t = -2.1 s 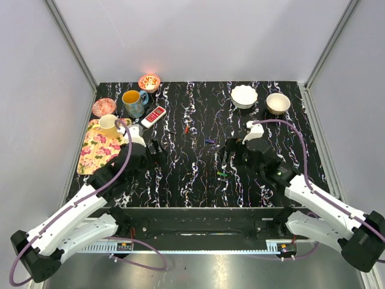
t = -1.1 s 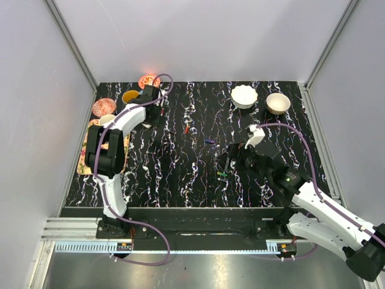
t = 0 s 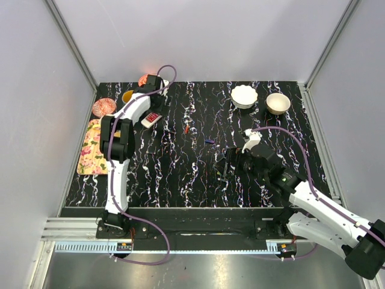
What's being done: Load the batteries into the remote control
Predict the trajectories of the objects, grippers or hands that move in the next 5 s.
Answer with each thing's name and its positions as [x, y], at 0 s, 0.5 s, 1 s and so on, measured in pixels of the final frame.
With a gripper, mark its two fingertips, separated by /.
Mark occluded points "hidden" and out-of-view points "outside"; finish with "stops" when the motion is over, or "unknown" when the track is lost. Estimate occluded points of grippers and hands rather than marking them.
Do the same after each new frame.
white remote control with red buttons: [153, 118] [152, 118] [156, 121] [160, 125] [159, 127] [160, 127] [160, 129] [171, 123] [187, 123] [198, 129] [200, 129]
robot's left gripper: [150, 111]/[165, 115] [148, 113]/[162, 117] [154, 116]/[167, 120] [157, 121]/[172, 126] [152, 121]/[167, 126] [156, 123]/[168, 127] [159, 126]/[169, 128] [155, 114]/[167, 114] [194, 127]/[199, 125] [198, 125]/[199, 125] [201, 127]/[202, 127]
robot's right gripper: [214, 165]/[230, 163] [214, 166]/[230, 164] [215, 166]/[231, 165] [216, 167]/[232, 165] [219, 169]/[235, 168] [219, 170]/[235, 169] [219, 170]/[235, 169] [221, 165]/[238, 165] [205, 155]/[216, 152] [202, 153]/[208, 149] [197, 151]/[202, 147]

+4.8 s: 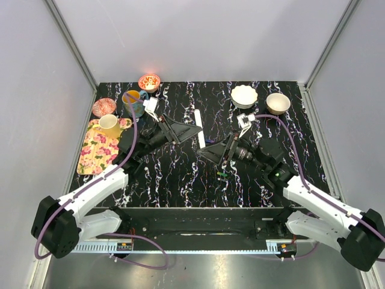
white remote control with red buttons: [200, 129] [200, 129] [206, 128] [211, 129] [214, 132] [218, 132] [219, 130] [218, 132] [217, 134] [205, 140] [186, 139]
white battery cover: hidden hidden [213, 140] [214, 141] [217, 143] [217, 144] hidden [219, 146] [218, 147] [210, 154] [196, 150]
robot's left gripper: [200, 127]/[201, 127] [202, 128]/[202, 128] [196, 130]/[201, 131] [203, 133]/[216, 134] [211, 133]/[222, 134] [220, 132]/[223, 132] [219, 134]/[228, 135] [220, 133]/[228, 135] [224, 134]/[226, 134] [209, 137]/[211, 137] [189, 135]/[191, 135]
robot's right gripper: [198, 151]/[204, 147] [197, 150]/[200, 147] [201, 152]/[207, 148] [212, 151]/[222, 147] [212, 153]/[222, 149] [213, 153]/[224, 150] [215, 151]/[226, 146] [215, 155]/[226, 149] [216, 155]/[226, 149] [213, 154]/[230, 146] [203, 155]/[217, 157]

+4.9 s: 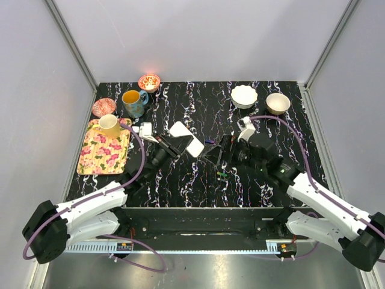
white remote control with red buttons: [186, 139] [183, 139] [180, 138] [178, 137] [177, 137] [177, 137] [177, 138] [176, 137] [172, 137] [167, 142] [164, 148]
white battery cover: [196, 150] [193, 149] [190, 148] [188, 148] [188, 147] [188, 147] [189, 149] [192, 150] [204, 148] [220, 146] [229, 147]
robot's left gripper: [190, 135]/[191, 135] [183, 133]/[185, 133] [182, 133]/[184, 133] [181, 133]/[183, 133] [180, 133]/[182, 132] [180, 132]/[182, 132] [180, 133]/[182, 133] [179, 134]/[182, 134] [176, 132]/[178, 132] [169, 139]/[171, 138] [166, 144]/[168, 143]
robot's right gripper: [204, 155]/[218, 156] [193, 146]/[204, 150] [189, 142]/[196, 145] [189, 143]/[194, 145] [189, 143]/[192, 145] [189, 143]/[192, 145] [191, 145]/[193, 147] [193, 146]/[195, 147] [202, 147]/[202, 147] [225, 146]/[225, 146] [233, 143]/[233, 143]

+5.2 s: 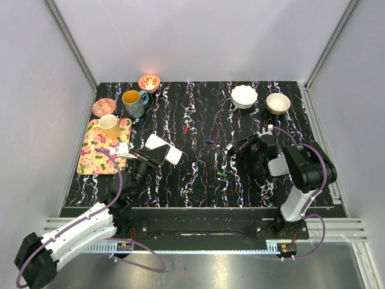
white remote control with red buttons: [164, 149] [164, 151] [164, 152] [175, 157] [180, 169] [178, 176] stops
robot's left gripper: [166, 145]/[167, 144] [166, 146]/[168, 145] [166, 148]/[168, 147] [184, 151]/[184, 150] [184, 169]/[184, 169] [183, 173]/[184, 173] stops
robot's right gripper: [232, 143]/[232, 143] [232, 147]/[235, 151] [236, 140]/[243, 147] [226, 153]/[237, 154] [221, 169]/[236, 169] [221, 168]/[231, 168] [218, 172]/[229, 170] [217, 169]/[229, 168] [219, 177]/[229, 175] [221, 176]/[231, 174] [222, 174]/[229, 172]

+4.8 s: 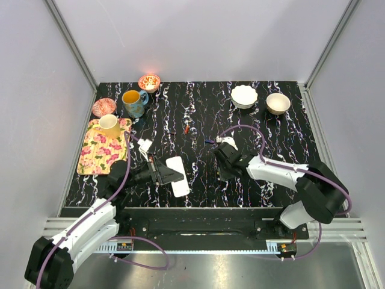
robot's right gripper: [222, 174]/[229, 173] [220, 171]/[227, 168] [218, 173]/[225, 170] [216, 180]/[224, 177] [215, 181]/[222, 177] [217, 182]/[222, 179] [215, 183]/[226, 178] [214, 182]/[227, 178] [216, 183]/[230, 180] [217, 182]/[228, 180] [219, 178]/[226, 178]

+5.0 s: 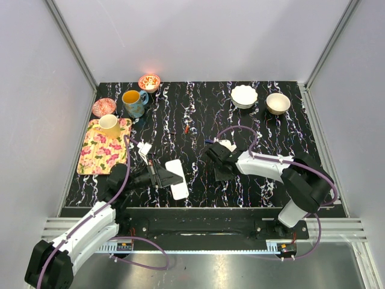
white remote control with red buttons: [177, 179] [177, 179] [182, 172] [186, 167] [188, 168] [191, 170] [191, 168] [191, 167] stops
robot's left gripper: [183, 177]/[183, 177] [183, 176]/[183, 176] [185, 174]/[186, 174] [193, 164]/[193, 164] [194, 166]/[194, 166] [198, 170]/[199, 170] [200, 167]/[200, 167] [200, 167]/[200, 167] [200, 167]/[201, 166] stops
robot's right gripper: [220, 178]/[226, 178] [222, 178]/[225, 177] [222, 172]/[222, 172] [203, 166]/[203, 166] [193, 176]/[193, 176] [184, 179]/[184, 179] [182, 181]/[182, 181] [184, 182]/[184, 182] stops

